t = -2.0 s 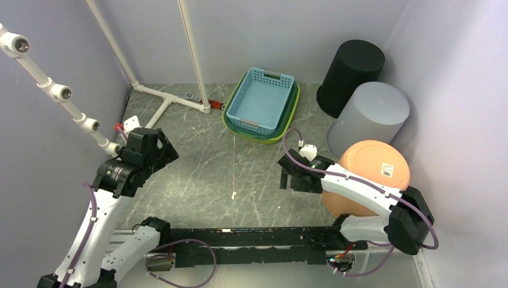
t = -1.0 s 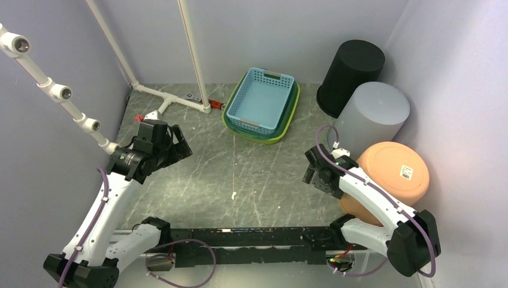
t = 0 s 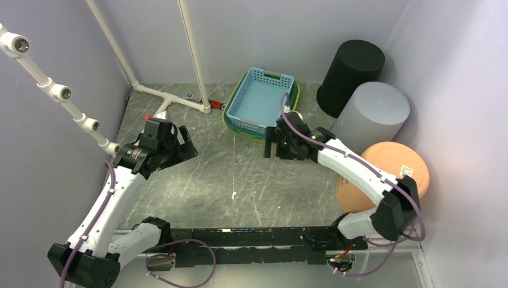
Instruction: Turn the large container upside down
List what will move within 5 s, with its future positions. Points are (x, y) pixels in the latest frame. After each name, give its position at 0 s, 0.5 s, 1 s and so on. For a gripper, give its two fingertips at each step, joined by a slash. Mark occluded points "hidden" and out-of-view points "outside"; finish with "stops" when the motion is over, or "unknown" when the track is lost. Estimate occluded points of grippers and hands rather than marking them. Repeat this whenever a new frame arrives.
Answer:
light blue perforated basket: (260, 101) (260, 101) (260, 101) (260, 102) (245, 119) (216, 153) (202, 167) (203, 156) stops
translucent teal tub: (261, 107) (261, 107) (261, 107) (261, 107) (247, 125) (218, 159) (204, 173) (206, 164) stops
lime green tub: (261, 110) (261, 110) (261, 110) (261, 110) (248, 127) (215, 164) (196, 179) (198, 169) stops
robot's left gripper: (175, 161)/(196, 152) (164, 166)/(187, 158) (168, 167)/(191, 162) (165, 168)/(188, 165) (151, 170)/(175, 163) (143, 173)/(167, 164) (146, 174)/(170, 166) (149, 174)/(173, 166) (152, 171)/(173, 164) (148, 167)/(171, 158) (167, 163)/(187, 159)
robot's right gripper: (265, 154)/(288, 156) (242, 146)/(262, 140) (237, 140)/(256, 130) (237, 143)/(255, 133) (223, 166)/(237, 151) (201, 239)/(206, 214) (210, 235)/(219, 210) (205, 212)/(220, 193) (208, 211)/(223, 192) (203, 201)/(220, 184) (212, 164)/(234, 163)

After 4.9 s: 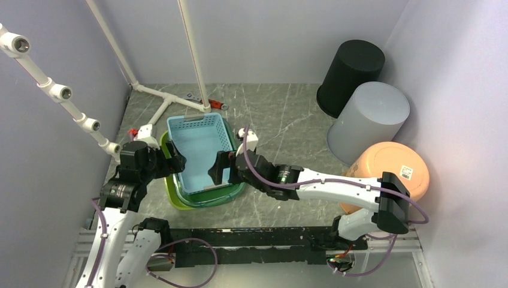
light blue perforated basket: (203, 154) (203, 154) (204, 154) (205, 153) (205, 151) (206, 149) (208, 146) (212, 147) (216, 149) (214, 155) (211, 154)
robot's left gripper: (164, 163)/(185, 158) (177, 165)/(188, 163) (180, 165)/(183, 164) (180, 165)/(182, 165) (179, 163)/(181, 163) (180, 163)/(182, 162) (183, 161)/(185, 161) (183, 161)/(187, 161) (180, 162)/(189, 160) (189, 163)/(194, 162) (191, 163)/(196, 162)
robot's right gripper: (210, 170)/(232, 166) (221, 163)/(236, 174) (212, 177)/(222, 188) (213, 177)/(219, 188) (213, 175)/(216, 181) (212, 172)/(216, 176) (216, 167)/(219, 170) (219, 168)/(221, 169) (221, 168)/(223, 169) (223, 165)/(225, 167) (215, 164)/(220, 166)

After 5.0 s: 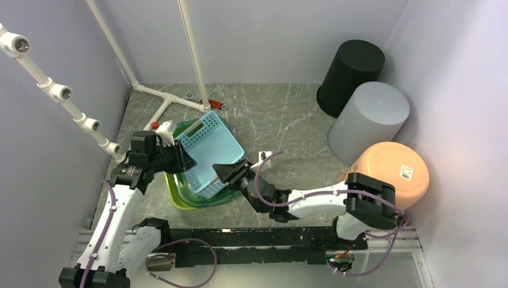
light blue perforated basket: (210, 154) (212, 154) (217, 150) (235, 125) (255, 112) (276, 135) (275, 144) (279, 153) (282, 156) (282, 153) (281, 151)
robot's left gripper: (192, 163)/(196, 162) (187, 163)/(193, 162) (158, 164)/(179, 159) (153, 168)/(176, 160) stops
robot's right gripper: (214, 164)/(219, 167) (214, 165)/(216, 166) (215, 164)/(218, 164) (221, 156)/(225, 155) (248, 144)/(252, 142) (267, 145)/(269, 143) (264, 163)/(265, 160) (271, 179)/(273, 175) (274, 189)/(276, 181) (273, 189)/(276, 183) (274, 184)/(300, 185)

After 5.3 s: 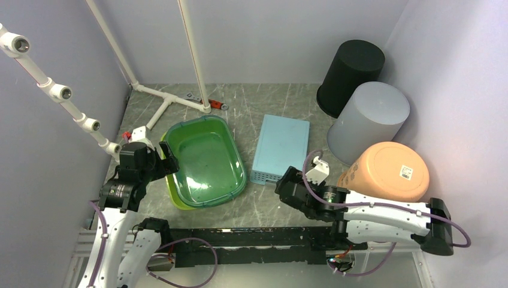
light blue perforated basket: (281, 150) (282, 144) (283, 137) (284, 130) (284, 130) (286, 128) (291, 122) (294, 116) (298, 109) stops
robot's left gripper: (155, 167)/(177, 160) (155, 167)/(177, 160) (156, 167)/(177, 160) (156, 167)/(178, 160) (156, 167)/(178, 160) (156, 167)/(178, 160) (157, 167)/(178, 160) (157, 167)/(178, 160) (157, 167)/(178, 160) (157, 167)/(179, 160) (167, 168)/(187, 162)
robot's right gripper: (279, 182)/(299, 190) (267, 167)/(286, 177) (277, 152)/(295, 162) (271, 146)/(292, 153) (258, 145)/(279, 153) (265, 139)/(283, 151) (272, 132)/(287, 145) (274, 127)/(288, 140) (274, 127)/(290, 138) (269, 125)/(286, 136) (241, 148)/(259, 152)

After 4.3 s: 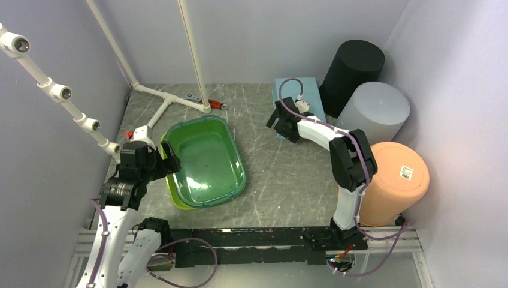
robot's left gripper: (157, 167)/(179, 160) (164, 168)/(185, 162) (167, 167)/(187, 162) (167, 168)/(187, 162) (167, 168)/(187, 162) (166, 168)/(186, 162) (167, 170)/(187, 164) (173, 176)/(190, 170) (177, 175)/(181, 174) (175, 176)/(178, 175) (172, 176)/(177, 174)
robot's right gripper: (271, 127)/(288, 137) (260, 130)/(277, 139) (229, 159)/(245, 160) (235, 166)/(247, 166) (237, 166)/(245, 166) (240, 165)/(243, 165) (242, 163)/(245, 163) (240, 165)/(243, 165) (241, 164)/(244, 164) (234, 166)/(238, 167) (232, 166)/(234, 166)

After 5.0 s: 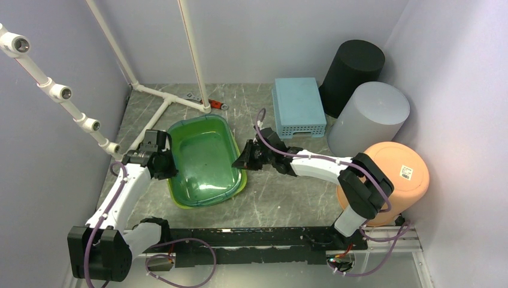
translucent teal tub: (204, 161) (204, 158) (205, 156) (208, 154) (210, 151) (211, 149) (197, 142) (190, 146) (190, 144) (194, 141) (197, 138)
robot's left gripper: (173, 176)/(177, 175) (171, 172)/(181, 169) (177, 170)/(183, 169) (178, 171)/(186, 169) (182, 168)/(184, 167) (182, 162)/(184, 160) (174, 164)/(175, 162) (169, 169)/(171, 167) (171, 168)/(172, 166) (171, 166)/(172, 164) (176, 162)/(178, 161)
robot's right gripper: (233, 166)/(234, 166) (234, 167)/(236, 168) (238, 164)/(239, 164) (242, 161)/(244, 161) (243, 161)/(244, 162) (236, 155)/(246, 158) (234, 155)/(242, 160) (220, 164)/(227, 168) (211, 174)/(213, 178) (216, 172)/(220, 176) (223, 174)/(226, 178)

